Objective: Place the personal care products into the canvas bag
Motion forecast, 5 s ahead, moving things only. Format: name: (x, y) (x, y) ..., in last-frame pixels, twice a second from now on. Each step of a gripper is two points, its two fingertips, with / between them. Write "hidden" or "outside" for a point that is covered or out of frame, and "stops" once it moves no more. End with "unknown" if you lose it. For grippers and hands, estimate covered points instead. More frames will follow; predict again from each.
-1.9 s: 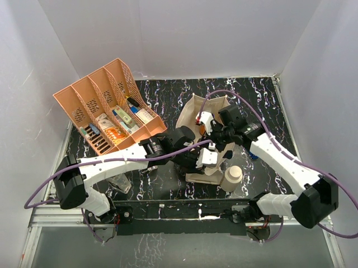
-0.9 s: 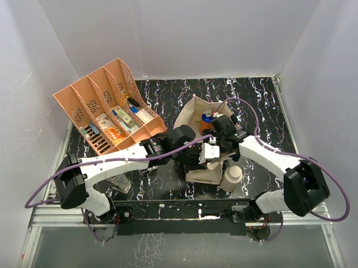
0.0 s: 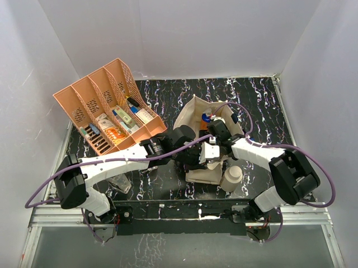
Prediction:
robot's left gripper: (206, 167)/(206, 168) (206, 166)/(206, 167) (205, 165)/(205, 166) (205, 164)/(205, 165) (205, 163)/(205, 164) (205, 162)/(206, 163) (205, 162)/(205, 163) (205, 162)/(205, 163) (205, 162)/(205, 163) (210, 159)/(210, 161) (206, 137)/(211, 157)
robot's right gripper: (200, 149)/(216, 150) (200, 150)/(215, 149) (199, 139)/(214, 136) (198, 138)/(213, 133) (196, 127)/(211, 121) (199, 133)/(214, 127) (199, 131)/(214, 126) (196, 127)/(214, 121) (196, 115)/(215, 108) (204, 102)/(225, 97) (218, 113)/(239, 101)

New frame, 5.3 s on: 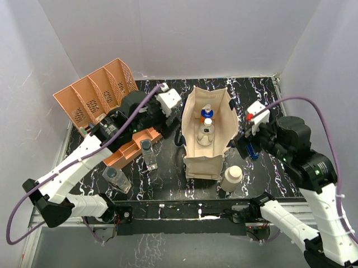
cream plastic bottle: (232, 179) (232, 179) (232, 179) (232, 179) (233, 177) (240, 163) (240, 135) (225, 120) (218, 129) (211, 139) (208, 143)
robot's left gripper: (167, 107)/(180, 125) (160, 98)/(175, 114) (159, 97)/(175, 113) (160, 97)/(176, 113) (161, 97)/(176, 114) (165, 99)/(179, 117) (166, 105)/(178, 122) (166, 108)/(178, 125) stops
robot's right gripper: (232, 140)/(251, 123) (232, 176)/(243, 158) (230, 179)/(238, 164) (230, 178)/(237, 165) (232, 176)/(237, 167) (241, 160)/(249, 150) (241, 127)/(251, 117) (221, 107)/(230, 99) (209, 120)/(218, 112) (203, 137)/(209, 130) (202, 137)/(208, 129)

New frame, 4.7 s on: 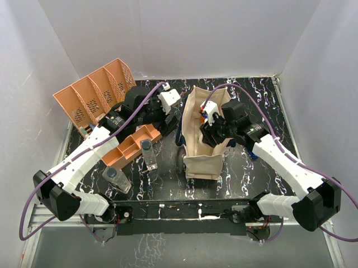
yellowish glass bottle with silver cap: (149, 155) (149, 155) (149, 155) (149, 155) (149, 155) (149, 155) (149, 155) (149, 155) (148, 156) (154, 152) (158, 136)
robot's left gripper: (167, 108)/(178, 126) (171, 107)/(181, 125) (184, 122)/(190, 141) (175, 117)/(184, 136) (146, 129)/(155, 150) (138, 140)/(138, 162) (143, 134)/(136, 155) (151, 139)/(139, 157) (154, 147)/(145, 159) (155, 145)/(152, 154) (156, 126)/(157, 136)
robot's right gripper: (203, 139)/(210, 131) (202, 137)/(209, 129) (203, 136)/(209, 128) (203, 137)/(210, 128) (198, 128)/(210, 113) (200, 131)/(213, 116) (200, 130)/(213, 115) (201, 129)/(214, 114) (203, 127)/(218, 113) (207, 125)/(222, 111) (209, 129)/(222, 114)

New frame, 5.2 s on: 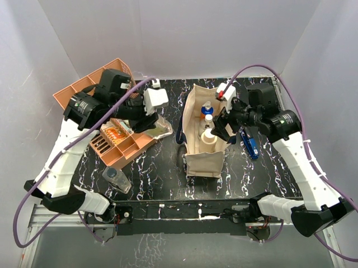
yellowish glass bottle with silver cap: (156, 127) (171, 112) (191, 114) (198, 123) (202, 133) (204, 139) (205, 143) (207, 146) (208, 149) hidden hidden
robot's left gripper: (153, 114)/(156, 126) (169, 95)/(174, 105) (191, 91)/(195, 100) (202, 103)/(205, 112) (204, 117)/(207, 125) (209, 124)/(211, 132) (210, 129)/(212, 136) (211, 133)/(213, 140) (213, 138)/(215, 146) (213, 143)/(214, 151) (213, 143)/(215, 151)
robot's right gripper: (211, 131)/(221, 115) (215, 142)/(223, 125) (218, 154)/(223, 135) (216, 157)/(218, 145) (216, 152)/(216, 150) stops

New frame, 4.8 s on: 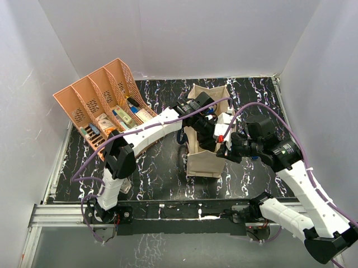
clear square bottle with black label: (117, 180) (117, 180) (117, 180) (117, 180) (117, 180) (117, 180) (117, 180) (117, 180) (119, 179) (132, 171) (145, 163)
robot's left gripper: (213, 143)/(214, 151) (216, 142)/(217, 155) (217, 138)/(218, 155) (213, 126)/(215, 145) (197, 110)/(201, 129) (147, 131)/(151, 153) (118, 162)/(123, 185) (113, 167)/(116, 190) (116, 170)/(117, 186) (118, 175)/(118, 185) (140, 153)/(144, 161)
robot's right gripper: (216, 155)/(216, 153) (216, 155)/(216, 153) (216, 157)/(217, 154) (215, 158)/(216, 151) (214, 157)/(216, 149) (211, 153)/(214, 142) (209, 148)/(214, 138) stops

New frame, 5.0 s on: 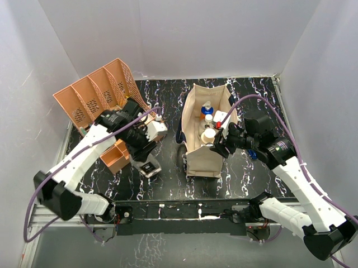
clear square bottle with black label: (145, 163) (152, 156) (154, 154) (155, 154) (154, 153) (159, 128) (172, 104) (191, 112) (205, 127) (206, 138) (207, 140)
robot's left gripper: (141, 153)/(145, 161) (147, 144)/(152, 151) (150, 140)/(159, 148) (149, 141)/(160, 152) (150, 146)/(155, 152) (152, 112)/(158, 119) (163, 91)/(169, 99) (195, 98)/(199, 107) (208, 114)/(211, 123) (209, 125)/(211, 133) (211, 130)/(212, 138)
robot's right gripper: (210, 147)/(215, 136) (210, 148)/(215, 137) (210, 148)/(215, 137) (211, 150)/(216, 138) (210, 151)/(214, 141) (212, 157)/(215, 147) (212, 155)/(214, 148) (213, 154)/(215, 148) (216, 155)/(217, 151) (217, 156)/(217, 155) (216, 157)/(216, 155)

